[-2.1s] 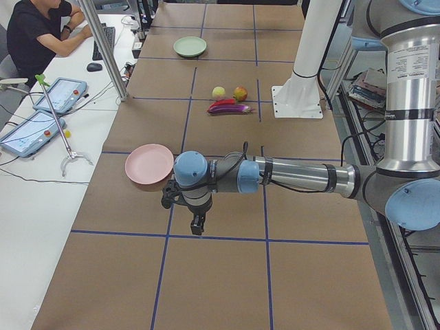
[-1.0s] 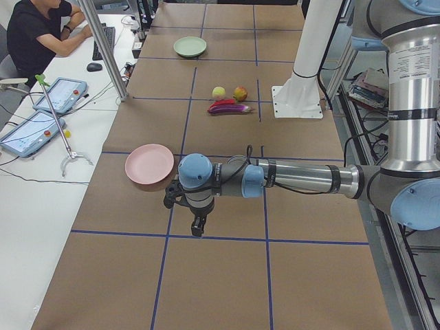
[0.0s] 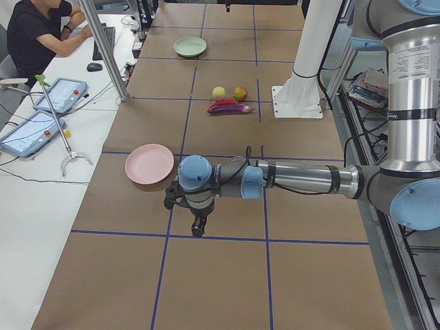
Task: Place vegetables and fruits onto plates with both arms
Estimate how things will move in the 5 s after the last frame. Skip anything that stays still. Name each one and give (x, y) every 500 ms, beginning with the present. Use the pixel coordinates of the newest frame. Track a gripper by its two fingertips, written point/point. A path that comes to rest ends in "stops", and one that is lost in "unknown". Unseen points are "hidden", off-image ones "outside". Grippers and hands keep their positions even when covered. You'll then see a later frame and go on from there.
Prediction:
red-yellow round fruit: (240, 94) (240, 94) (240, 94) (240, 94) (240, 94) (240, 94) (236, 89) (224, 69) (212, 49) (203, 39) (198, 41)
robot's left gripper: (202, 232)/(209, 208) (202, 231)/(209, 208) (202, 231)/(209, 207) (203, 231)/(210, 207) (203, 231)/(210, 207) (203, 231)/(210, 207) (204, 222)/(212, 200) (201, 187)/(209, 168) (213, 136)/(218, 119) (234, 115)/(236, 101) (244, 116)/(247, 104)
robot's right gripper: (230, 14)/(229, 9) (227, 37)/(229, 34) (234, 70)/(238, 64) (237, 86)/(239, 77) (240, 94)/(241, 85) (238, 101)/(239, 93) (237, 97)/(238, 89) (233, 71)/(234, 63) (215, 52)/(215, 43) (199, 45)/(199, 37) (195, 47)/(195, 37)

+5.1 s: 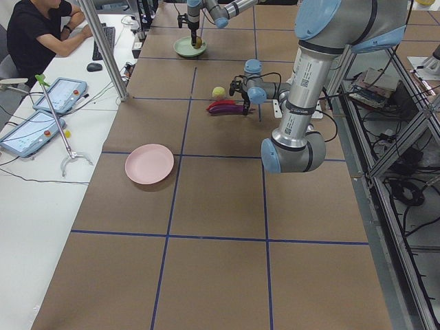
yellow-green peach: (219, 93) (219, 93) (219, 93) (219, 93) (219, 93) (219, 93) (216, 87) (207, 67) (199, 47) (189, 46) (184, 45)
purple eggplant: (230, 109) (222, 105) (195, 115) (167, 126) (160, 135) (153, 144) (148, 151) (148, 155) (148, 159) stops
robot's left gripper: (245, 116)/(247, 105) (238, 110)/(239, 105) (206, 113)/(207, 108) (184, 135)/(186, 131) (178, 145)/(180, 141) (177, 148)/(178, 144) (167, 160)/(169, 156) (160, 163)/(165, 152) (182, 141)/(184, 126) (205, 121)/(205, 107) (218, 110)/(218, 98)
robot's right gripper: (195, 47)/(195, 37) (200, 48)/(200, 39) (217, 65)/(219, 58) (225, 82)/(230, 76) (222, 92)/(229, 85) (218, 97)/(225, 90) (215, 100)/(222, 93) (209, 81)/(215, 77) (198, 55)/(201, 49) (189, 48)/(192, 41) (184, 46)/(187, 37)

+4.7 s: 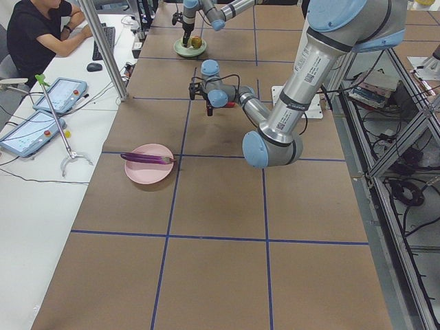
red chili pepper: (221, 104) (221, 103) (221, 103) (196, 107) (161, 129) (132, 159) (140, 166) stops
robot's left gripper: (210, 115)/(210, 102) (224, 110)/(224, 98) (230, 107)/(230, 100) (209, 103)/(209, 99) (164, 140)/(166, 136) (144, 165)/(147, 161) (149, 175)/(159, 161) (159, 195)/(172, 179) (157, 210)/(171, 190) (186, 224)/(196, 201) (200, 224)/(209, 201)
robot's right gripper: (187, 47)/(189, 40) (183, 44)/(186, 35) (182, 43)/(186, 34) (191, 32)/(194, 26) (205, 23)/(208, 18) (208, 22)/(212, 17) (212, 20)/(215, 15) (219, 9)/(220, 4) outside outside outside

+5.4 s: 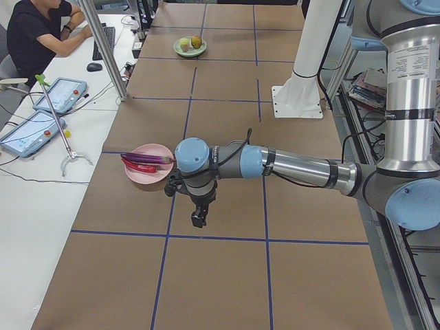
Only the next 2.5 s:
robot's left gripper: (204, 224)/(212, 201) (206, 222)/(214, 199) (204, 215)/(214, 192) (205, 214)/(215, 192) (211, 213)/(220, 190) (213, 207)/(223, 184)

